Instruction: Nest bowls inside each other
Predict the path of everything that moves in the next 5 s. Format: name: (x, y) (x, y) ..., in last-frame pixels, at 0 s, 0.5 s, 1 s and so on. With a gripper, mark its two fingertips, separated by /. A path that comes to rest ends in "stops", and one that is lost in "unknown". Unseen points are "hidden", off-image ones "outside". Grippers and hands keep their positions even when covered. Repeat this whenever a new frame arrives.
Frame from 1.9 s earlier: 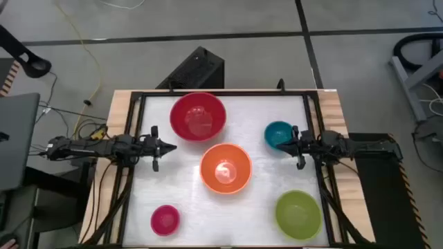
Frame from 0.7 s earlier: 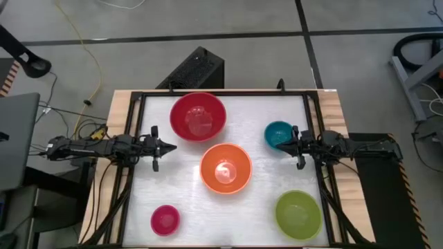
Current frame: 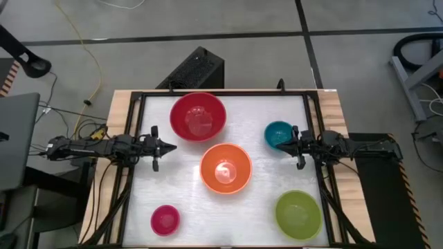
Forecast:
orange bowl: (226, 168) (226, 168) (226, 168) (226, 168) (226, 168) (226, 168) (228, 165) (225, 161) (204, 133) (192, 116) (194, 117)
left gripper: (177, 146)/(177, 147) (172, 129)/(172, 131) (173, 129)/(174, 132) (174, 130)/(175, 132) (173, 129)/(176, 136) (174, 129)/(177, 139) (173, 128)/(177, 138) (172, 126)/(176, 136) (169, 123)/(173, 133) stops
right gripper: (276, 145)/(276, 147) (277, 143)/(277, 145) (265, 139)/(264, 142) (253, 134)/(252, 139) (240, 134)/(237, 144) (233, 138)/(231, 148) (234, 141)/(232, 145) (231, 136)/(229, 139) (214, 112)/(213, 114) (206, 98)/(205, 100) (209, 99)/(207, 101)

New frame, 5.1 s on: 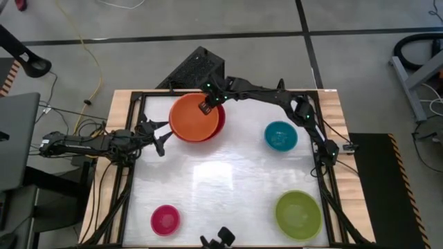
green bowl: (298, 215) (298, 215) (298, 215) (298, 215) (298, 215) (298, 215) (291, 212) (268, 197) (221, 156) (189, 117) (196, 116)
right gripper: (210, 99)/(208, 102) (222, 115)/(220, 119) (235, 131)/(231, 136) (255, 155)/(250, 162) (286, 190)/(283, 198) (288, 192)/(290, 199) (286, 190)/(286, 193) (272, 175)/(271, 178) (237, 139)/(236, 141) (206, 102)/(205, 104) (213, 102)/(211, 104)

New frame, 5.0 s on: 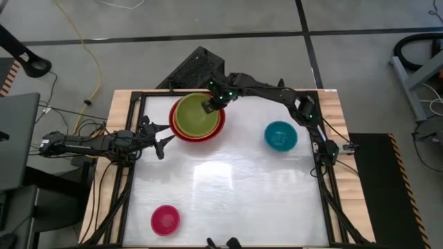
right gripper: (213, 102)/(211, 104) (215, 105)/(212, 108) (218, 105)/(214, 108) (220, 104)/(216, 108) (220, 107)/(215, 112) (217, 110)/(212, 115) (219, 107)/(214, 112) (236, 110)/(231, 115) (277, 125)/(271, 129) (293, 133)/(287, 136) (292, 133)/(288, 135)

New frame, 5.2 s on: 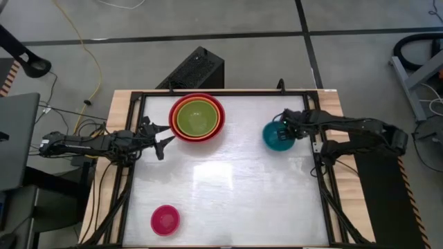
teal bowl: (279, 136) (253, 123) (215, 111) (195, 113) (198, 117) stops
right gripper: (291, 132)/(289, 133) (267, 117)/(266, 119) (230, 103)/(229, 106) (209, 103)/(207, 105) (212, 107)/(209, 109) (213, 108)/(209, 112) (211, 104)/(206, 110) (197, 151)/(193, 158) (178, 182)/(177, 190) (169, 198)/(168, 207) (173, 203)/(171, 210)

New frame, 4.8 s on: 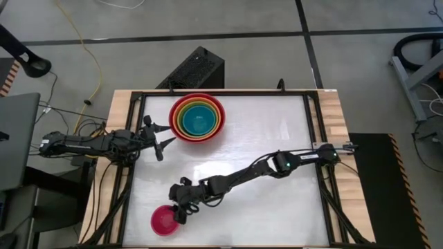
small pink bowl: (165, 220) (168, 219) (176, 210) (189, 162) (198, 115) (198, 117) (197, 120) stops
right gripper: (172, 201)/(170, 210) (175, 207)/(173, 210) (179, 196)/(177, 199) (193, 148)/(192, 151) (207, 102)/(205, 105) (207, 105)/(204, 109) (206, 109)/(204, 112) (208, 109)/(204, 112) (209, 108)/(205, 112) (222, 113)/(218, 117) (241, 123)/(239, 126)

